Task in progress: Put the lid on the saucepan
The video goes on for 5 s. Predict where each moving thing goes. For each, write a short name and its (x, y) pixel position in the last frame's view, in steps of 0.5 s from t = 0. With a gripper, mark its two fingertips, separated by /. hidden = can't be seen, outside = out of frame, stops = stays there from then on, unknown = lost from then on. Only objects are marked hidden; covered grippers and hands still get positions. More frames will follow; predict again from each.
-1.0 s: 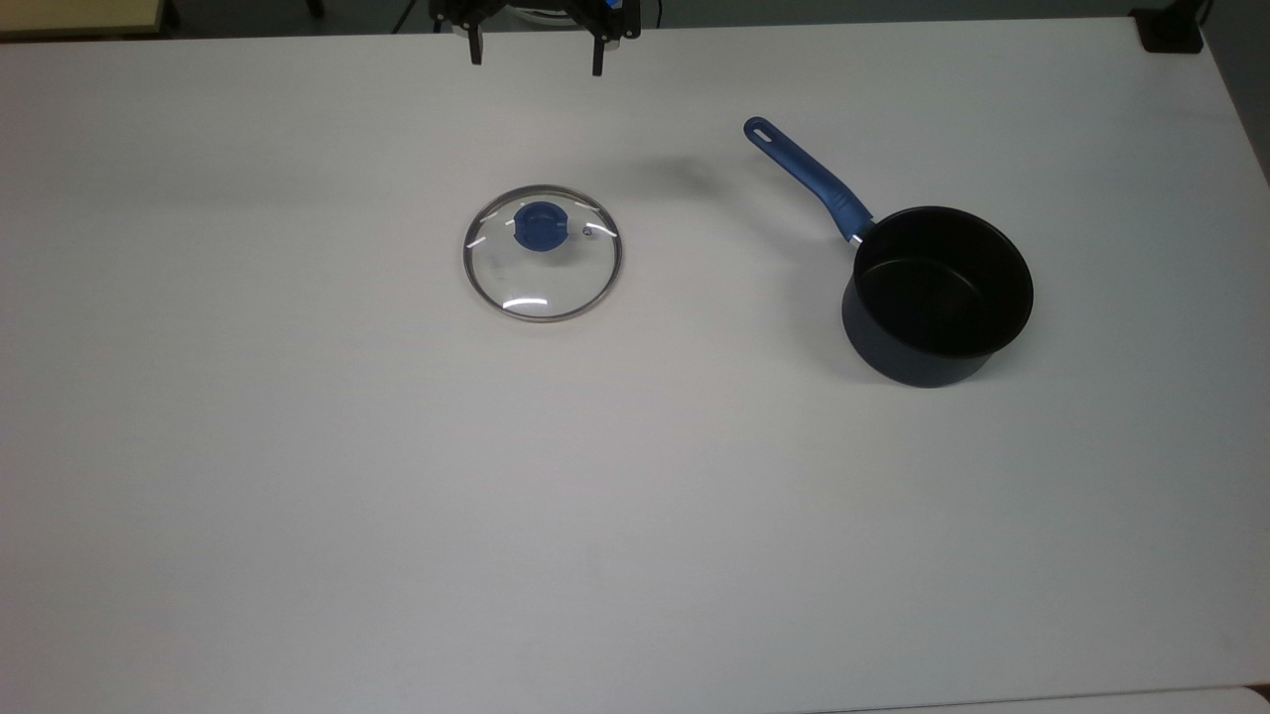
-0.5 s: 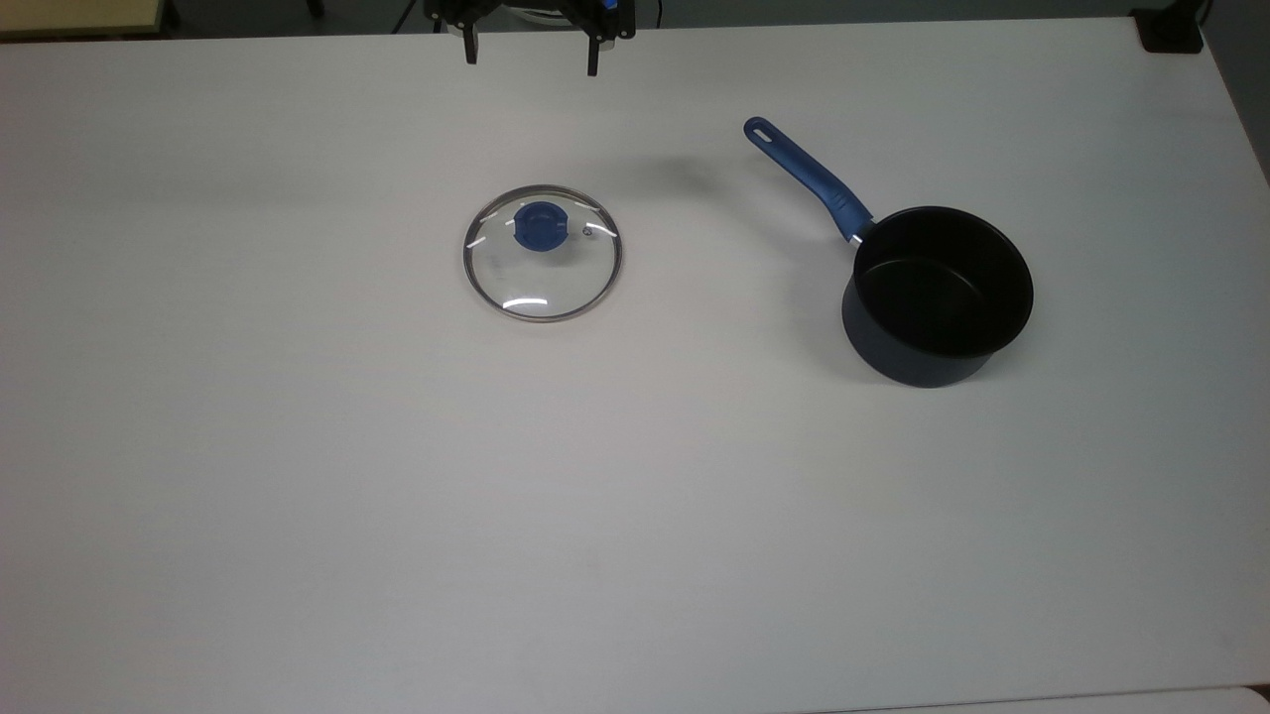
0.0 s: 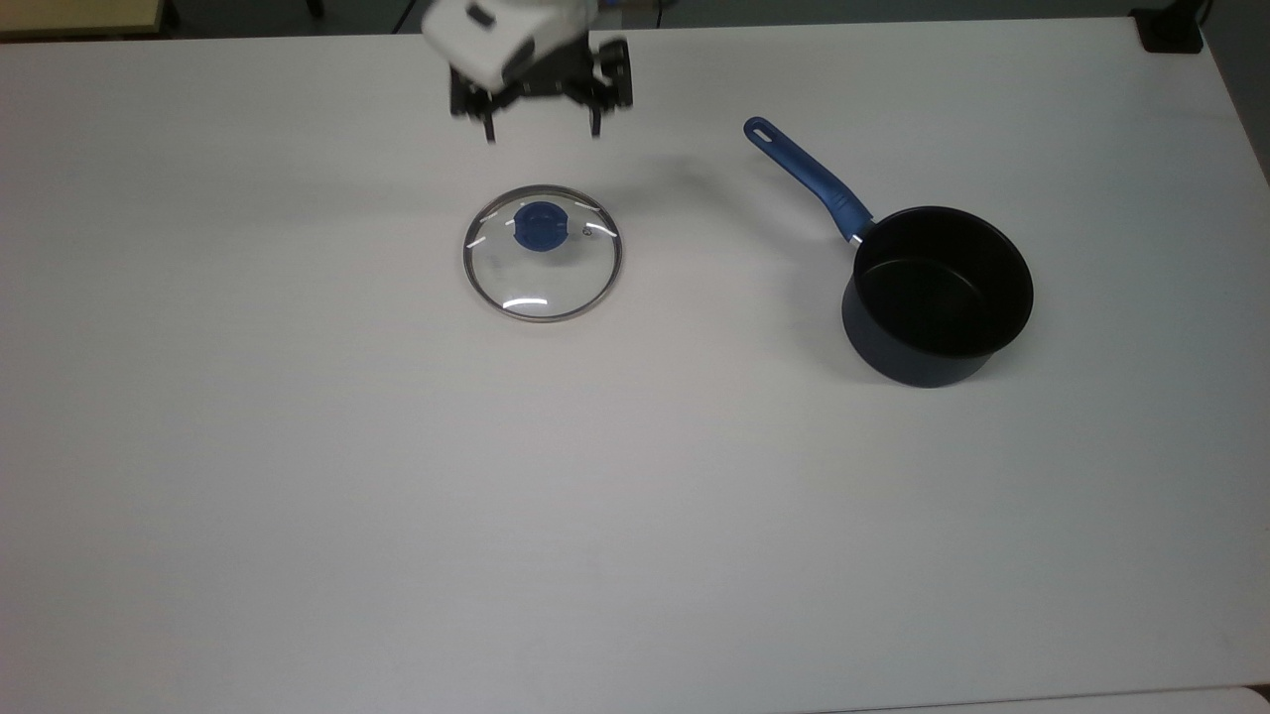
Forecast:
glass lid with blue knob: (542, 252) (542, 252) (542, 252) (544, 252) (568, 250) (638, 242) (870, 221) (960, 245) (947, 263) stops
gripper: (497, 130)/(592, 126) (505, 213)/(584, 209) (512, 230)/(582, 224) (519, 232)/(581, 225) (523, 231)/(576, 225) (602, 214)/(664, 205) (838, 190)/(899, 174) (939, 213)/(996, 193) (929, 236)/(984, 217) (923, 243)/(990, 219) (839, 208)/(935, 186)

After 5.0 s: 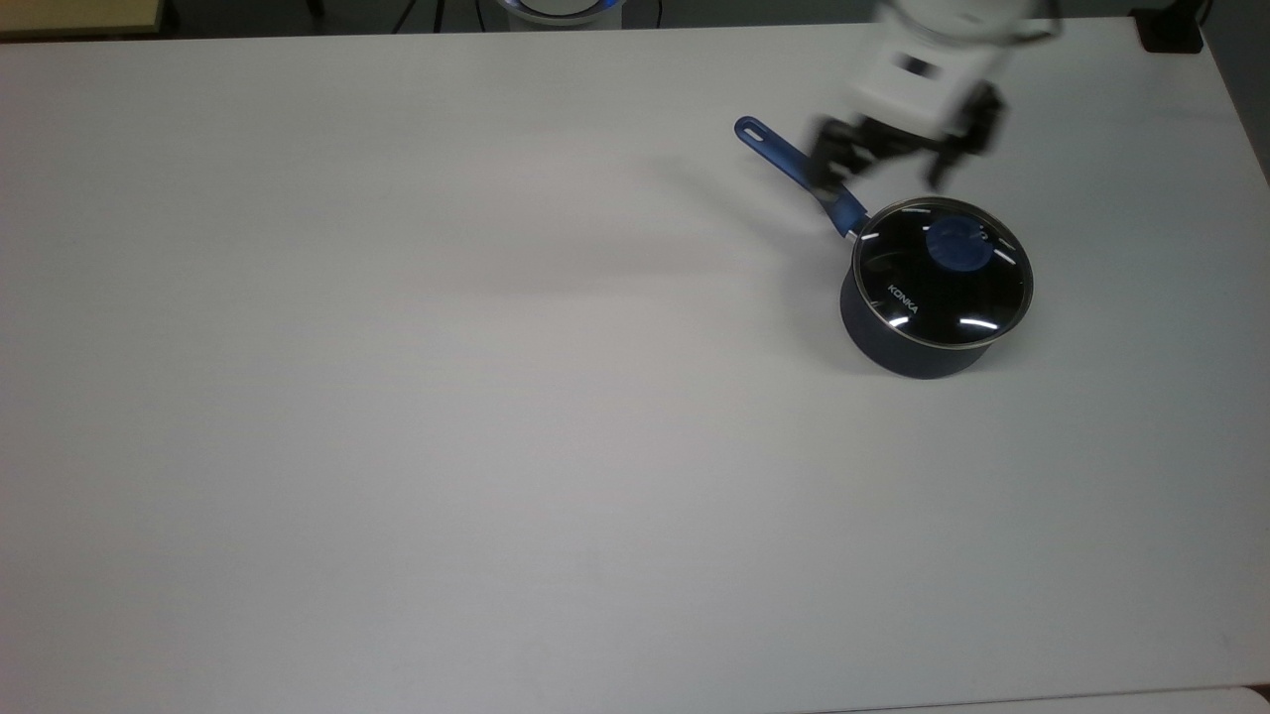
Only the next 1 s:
gripper: (827, 202)/(923, 182) (486, 64)/(597, 65) (436, 46)/(544, 54)

